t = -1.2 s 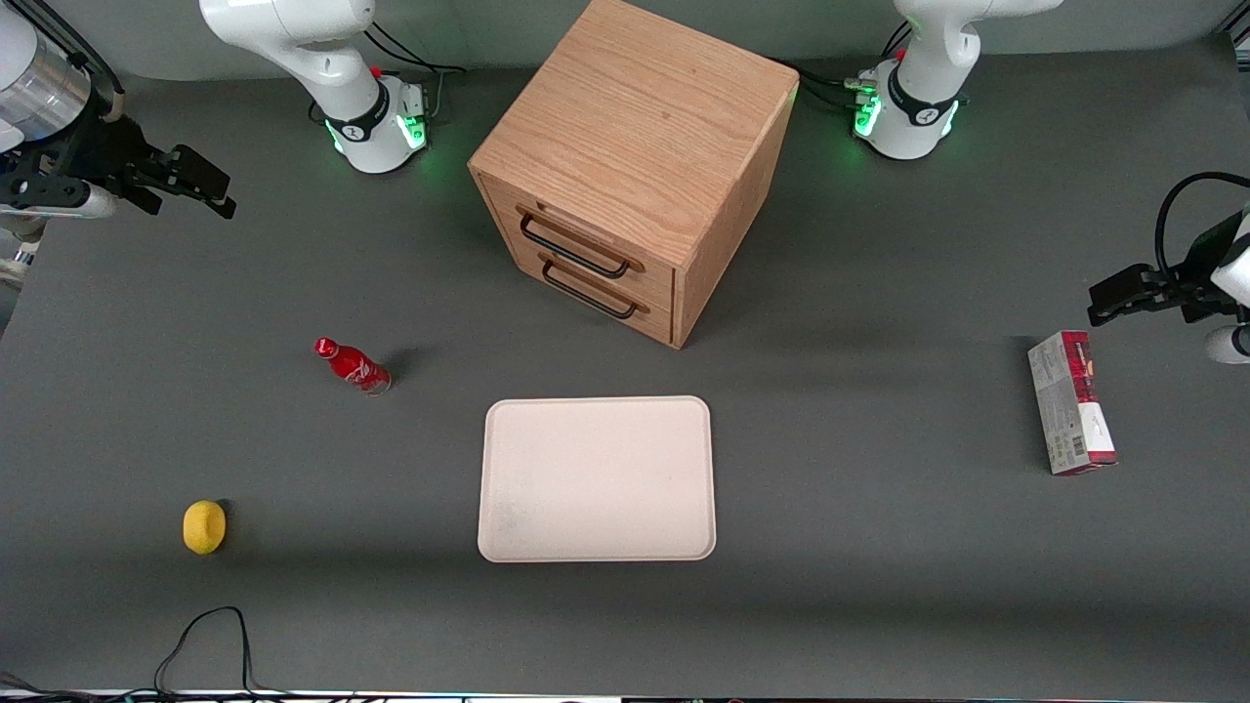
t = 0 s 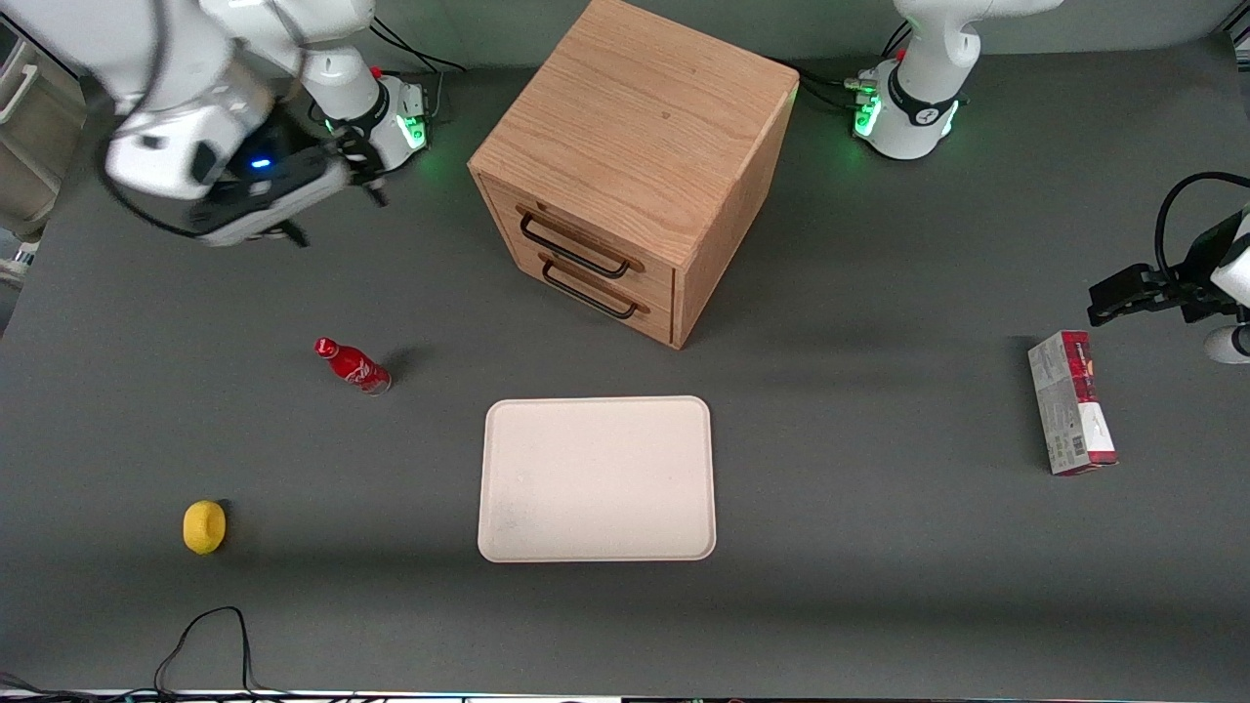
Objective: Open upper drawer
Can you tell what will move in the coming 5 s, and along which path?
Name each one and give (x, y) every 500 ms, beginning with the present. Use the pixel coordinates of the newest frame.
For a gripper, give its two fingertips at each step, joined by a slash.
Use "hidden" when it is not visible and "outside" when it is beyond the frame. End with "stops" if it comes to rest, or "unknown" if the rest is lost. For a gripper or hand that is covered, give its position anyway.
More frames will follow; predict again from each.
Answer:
wooden upper drawer with black handle: (623, 172) (623, 172) (623, 172) (623, 172) (623, 172) (620, 176) (615, 183) (601, 206) (578, 241) (554, 279) (534, 313)
gripper: (304, 240)/(376, 203) (429, 215)/(487, 165) (485, 244)/(523, 183) (512, 276)/(543, 216) (538, 294)/(567, 237) (545, 306)/(570, 250) (546, 313)/(571, 257) (529, 346)/(552, 290) (498, 387)/(525, 330) (454, 429)/(486, 373) (395, 458)/(434, 400)

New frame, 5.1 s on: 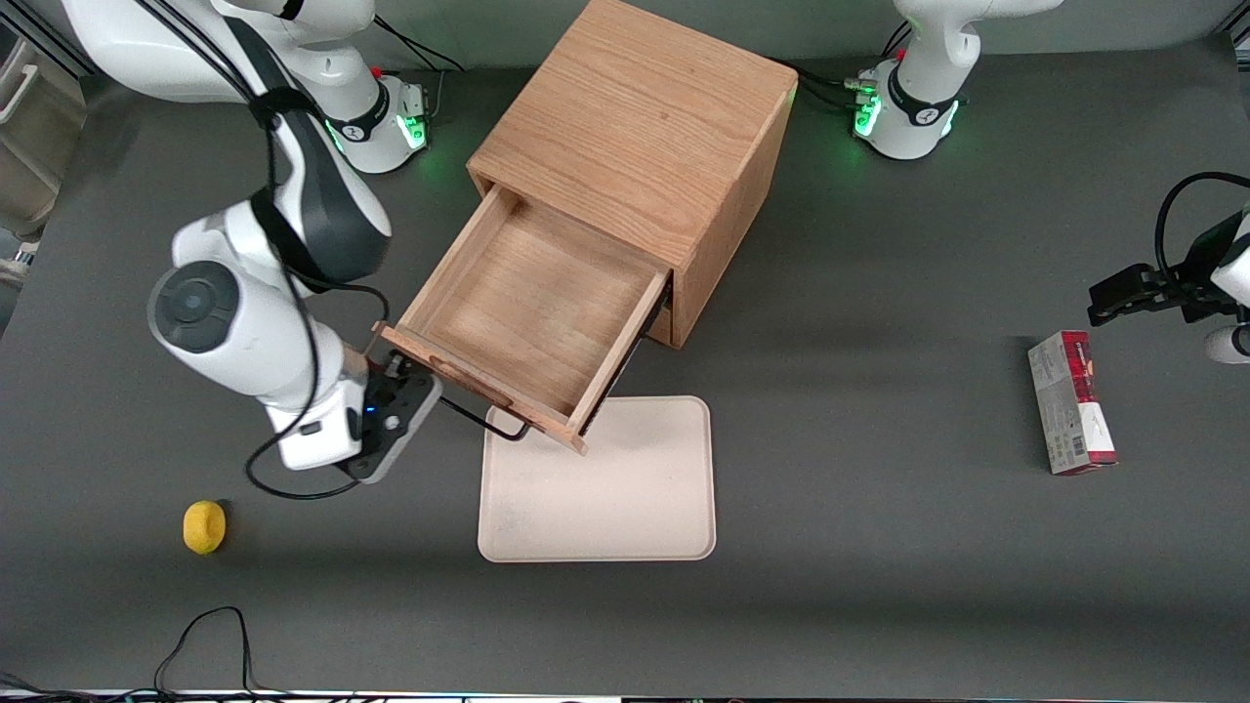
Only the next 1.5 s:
gripper: (383, 461)/(425, 403) (272, 407)/(339, 368) (162, 292)/(233, 285) (147, 248)/(218, 242)

